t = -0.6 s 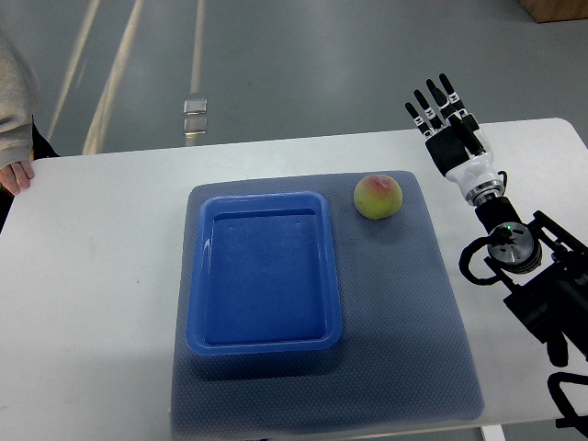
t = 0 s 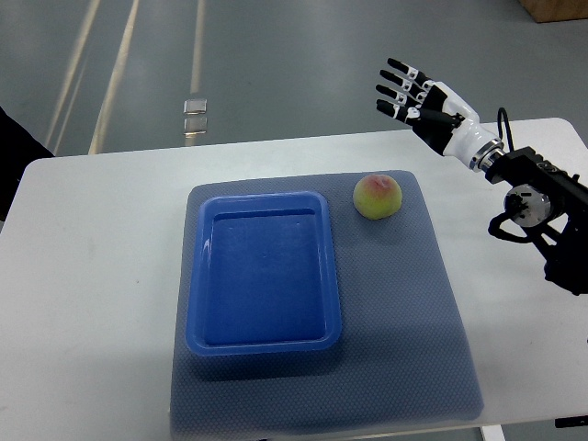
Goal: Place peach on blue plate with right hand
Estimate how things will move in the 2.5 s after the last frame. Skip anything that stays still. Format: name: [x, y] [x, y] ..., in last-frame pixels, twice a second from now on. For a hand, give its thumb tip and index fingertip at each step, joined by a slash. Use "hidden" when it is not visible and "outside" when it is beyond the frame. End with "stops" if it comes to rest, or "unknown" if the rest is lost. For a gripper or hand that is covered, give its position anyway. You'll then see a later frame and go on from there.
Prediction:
yellow-red peach: [378, 197] [377, 193] [377, 189] [360, 146] [285, 199] [247, 254]
right robot hand: [410, 114]/[390, 62] [393, 153]/[375, 108] [377, 192]/[361, 155] [357, 171]/[334, 133] [285, 225]/[256, 188] [258, 256]/[222, 210]

